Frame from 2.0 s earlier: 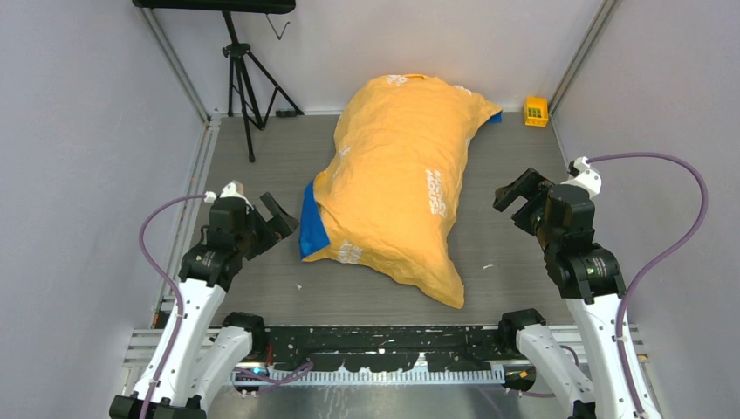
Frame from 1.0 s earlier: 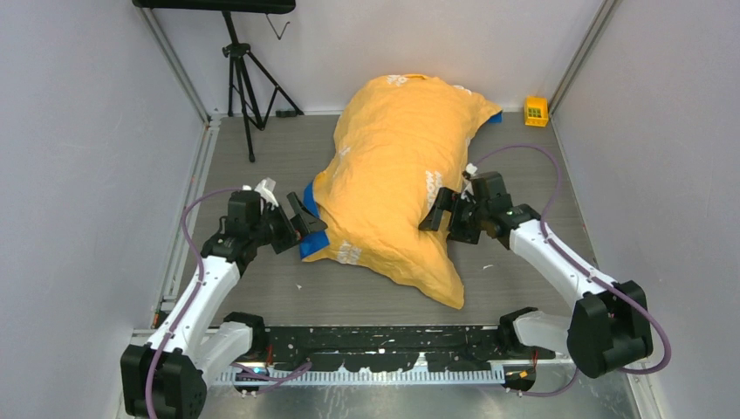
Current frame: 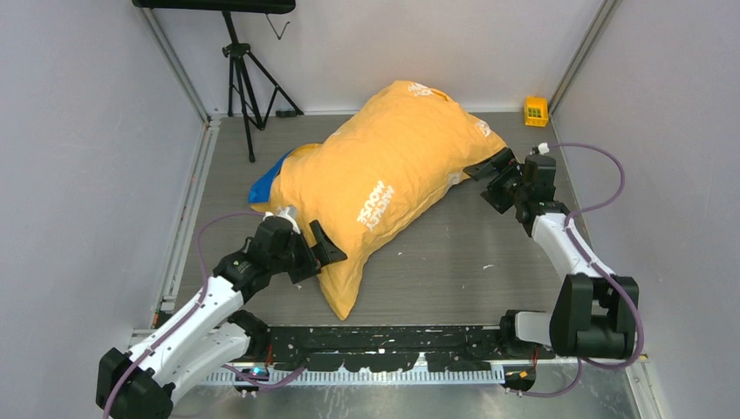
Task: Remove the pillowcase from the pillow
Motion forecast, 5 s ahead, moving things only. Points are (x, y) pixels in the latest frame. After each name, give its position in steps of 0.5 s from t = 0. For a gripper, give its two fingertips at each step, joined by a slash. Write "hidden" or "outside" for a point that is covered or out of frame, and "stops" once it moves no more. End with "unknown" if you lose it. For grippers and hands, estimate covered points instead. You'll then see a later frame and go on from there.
orange and blue pillowcase: (372, 181) (370, 174) (356, 166) (354, 181) (351, 198) (347, 210) (312, 224) (308, 223) stops
robot's left gripper: (320, 269)/(344, 255) (327, 258)/(339, 249) (290, 226)/(291, 225) (228, 214)/(257, 191) (223, 206)/(258, 187) (295, 244)/(318, 226) (250, 210)/(278, 190) (319, 210)/(353, 218) (352, 214)/(380, 226) (359, 210)/(383, 221) (360, 211)/(380, 222)
robot's right gripper: (463, 170)/(479, 193) (459, 159)/(470, 180) (446, 164)/(446, 164) (372, 247)/(395, 246) (420, 192)/(450, 197) (437, 212)/(463, 223) (369, 256)/(395, 253) (406, 210)/(432, 217) (393, 205)/(413, 212) (406, 217)/(406, 217) (408, 220)/(408, 220)

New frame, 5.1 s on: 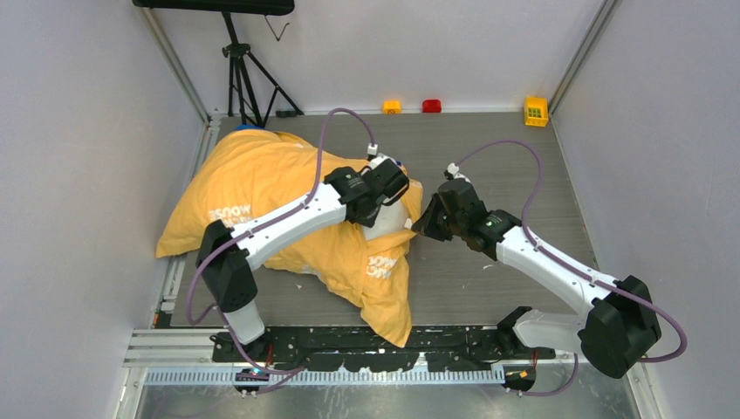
orange and blue pillowcase: (305, 223) (293, 220) (292, 219) (294, 219) (293, 219) (292, 217) (289, 213) (291, 207) (293, 198) (293, 190) (288, 190)
white pillow: (306, 213) (301, 211) (300, 211) (298, 211) (298, 211) (297, 209) (294, 205) (294, 199) (294, 190) (290, 184) (286, 187)
robot's left gripper: (347, 211)/(360, 216) (298, 204)/(311, 206) (330, 207)/(356, 215) (355, 223)/(388, 239) (352, 231)/(370, 240) (363, 223)/(364, 224) (367, 220)/(369, 220) (371, 208)/(372, 208) (357, 182)/(359, 182) (336, 171)/(338, 171) (320, 181)/(322, 181)
robot's right gripper: (415, 228)/(415, 228) (423, 247)/(423, 247) (418, 246)/(418, 246) (416, 245)/(416, 245) (414, 248)/(414, 248) (407, 252)/(409, 253) (392, 252)/(413, 258) (385, 287)/(402, 285) (396, 280)/(396, 280) (397, 267)/(397, 267) (410, 245)/(421, 248)

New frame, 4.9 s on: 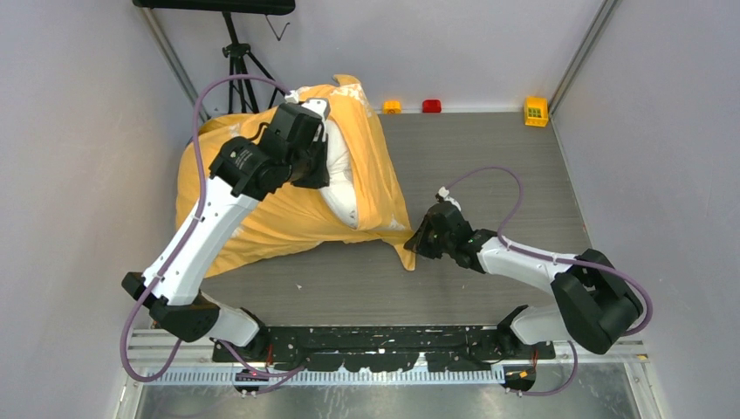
orange and blue pillowcase: (289, 182) (284, 215) (284, 214) (284, 212) (284, 212) (282, 212) (283, 210) (283, 219) (283, 220) (302, 216) (309, 213)
white pillow: (287, 179) (285, 207) (286, 208) (287, 207) (288, 206) (288, 207) (290, 204) (289, 213) (290, 214) (309, 213) (318, 209)
robot's left gripper: (324, 176)/(326, 176) (330, 206)/(332, 206) (341, 205)/(343, 205) (339, 200)/(340, 200) (337, 198)/(338, 198) (338, 203)/(339, 203) (335, 194)/(336, 194) (332, 212)/(333, 212) (331, 216)/(333, 216) (344, 219)/(345, 220) (358, 201)/(358, 201)
robot's right gripper: (408, 246)/(409, 246) (402, 226)/(425, 231) (360, 234)/(387, 238) (376, 244)/(380, 245) (376, 253)/(376, 253) (376, 253)/(376, 254) (393, 239)/(394, 239) (386, 228)/(409, 227) (394, 205)/(402, 205) (414, 180)/(414, 180) (417, 186)/(418, 187)

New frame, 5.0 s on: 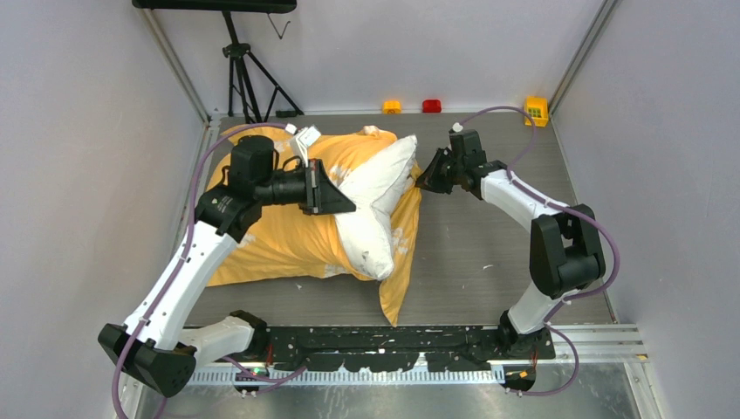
orange and blue pillowcase: (309, 213) (308, 211) (314, 217) (320, 223) (320, 223) (318, 224) (315, 225) (320, 231) (320, 229) (313, 222) (312, 221)
white pillow: (318, 209) (324, 204) (331, 212) (335, 220) (335, 220) (334, 221) (337, 221) (364, 215) (365, 216) (354, 211) (353, 211)
robot's left gripper: (355, 207)/(356, 207) (372, 186)/(372, 186) (381, 175)/(402, 175) (351, 182)/(386, 191) (359, 192)/(396, 203) (370, 194)/(407, 204) (364, 198)/(389, 204) (307, 201)/(312, 199) (323, 203)/(338, 199) (374, 234)/(404, 244) (364, 261)/(399, 262)
robot's right gripper: (417, 184)/(418, 184) (419, 185)/(435, 194) (444, 184)/(469, 196) (432, 206)/(456, 218) (419, 237)/(430, 243) (416, 236)/(417, 237) (423, 235)/(424, 235) (459, 220)/(460, 220) (448, 222)/(449, 222) (430, 214)/(431, 215) (427, 211)/(428, 212)

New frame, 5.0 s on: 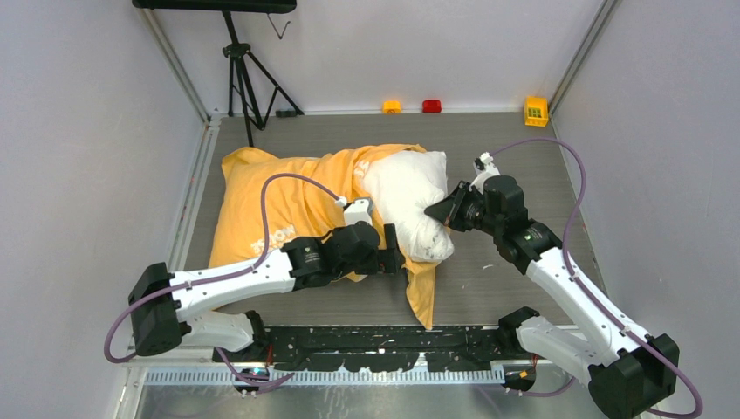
orange and blue pillowcase: (312, 221) (316, 216) (331, 205) (331, 201) (320, 202) (316, 203) (312, 200) (312, 200) (301, 203) (291, 204) (304, 210)
white pillow: (353, 211) (361, 206) (392, 195) (385, 188) (374, 185) (370, 184) (365, 185) (362, 185) (355, 191) (347, 185) (354, 172)
robot's left gripper: (369, 259)/(403, 259) (349, 250)/(371, 243) (294, 236)/(310, 229) (271, 191)/(307, 186) (347, 189)/(382, 209) (356, 175)/(385, 208) (396, 188)/(412, 227) (399, 200)/(403, 208) (375, 200)/(376, 202) (344, 178)/(345, 179) (337, 149)/(338, 150)
robot's right gripper: (427, 211)/(428, 212) (441, 199)/(442, 199) (468, 191)/(469, 192) (439, 180)/(439, 180) (427, 177)/(428, 177) (426, 177)/(426, 177) (422, 179)/(422, 179) (424, 182)/(425, 182) (458, 164)/(482, 173) (455, 194)/(481, 203) (415, 197)/(435, 206)

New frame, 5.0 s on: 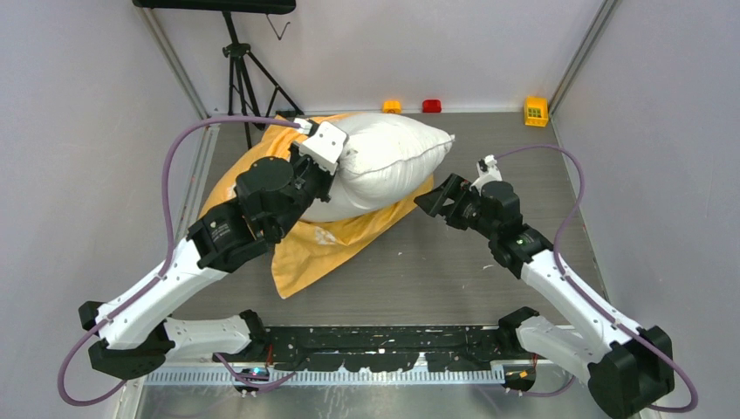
orange and blue pillowcase: (304, 209) (308, 228) (302, 232) (308, 227) (326, 216) (408, 173) (428, 193) (419, 200) (413, 216) stops
white pillow: (354, 172) (356, 154) (353, 151) (352, 144) (351, 134) (356, 106) (342, 136) (321, 189) (305, 214) stops
robot's left gripper: (337, 152)/(338, 153) (327, 131)/(328, 132) (315, 128)/(317, 129) (308, 122)/(310, 123) (300, 120)/(301, 121) (266, 99)/(267, 99) (269, 159)/(270, 159) (235, 225)/(262, 205) (209, 202)/(243, 183) (278, 219)/(303, 206) (277, 236)/(301, 220)
robot's right gripper: (417, 199)/(437, 208) (392, 160)/(406, 170) (385, 187)/(401, 201) (369, 175)/(380, 190) (418, 145)/(419, 145) (493, 55)/(493, 55) (464, 103)/(465, 104) (418, 156)/(442, 166) (433, 182)/(459, 189) (424, 214)/(445, 225) (419, 183)/(443, 190)

